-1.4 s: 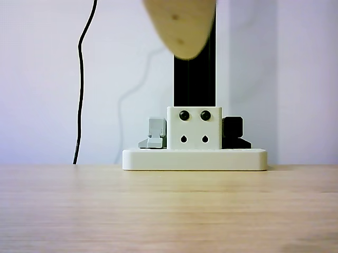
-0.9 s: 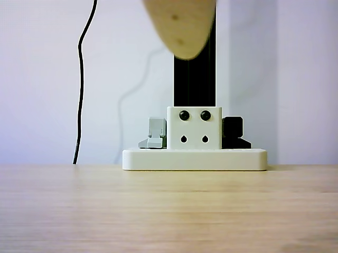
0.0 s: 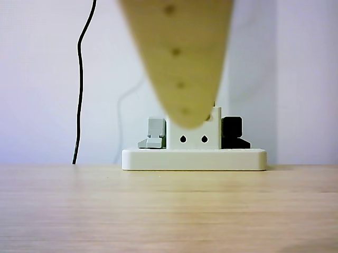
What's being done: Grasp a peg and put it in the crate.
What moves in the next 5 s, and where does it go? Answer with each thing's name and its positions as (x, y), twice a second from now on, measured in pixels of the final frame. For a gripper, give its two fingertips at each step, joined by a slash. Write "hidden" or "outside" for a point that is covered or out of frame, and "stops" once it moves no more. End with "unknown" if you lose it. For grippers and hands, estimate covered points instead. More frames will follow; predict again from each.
blue clothes peg: hidden hidden (141, 190) (156, 189) (171, 189) (191, 161) (200, 44) hidden (203, 51) (201, 69) (215, 94)
white robot gripper: (190, 128)/(190, 122) (196, 132)/(210, 133) (193, 144)/(220, 149) (178, 170)/(216, 173) (163, 196)/(211, 197) (179, 172)/(211, 174) (190, 60)/(210, 62) outside (189, 62)/(212, 70) (188, 77)/(212, 85) (189, 70)/(212, 78)

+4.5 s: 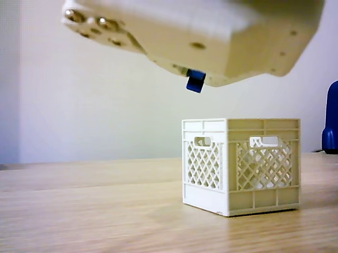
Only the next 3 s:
blue clothes peg: (201, 69) (215, 94) (229, 119) (240, 140) hidden hidden hidden
white robot gripper: (188, 77)/(212, 85) (189, 70)/(212, 78) (190, 63)/(212, 71) (190, 58)/(212, 65) outside outside outside

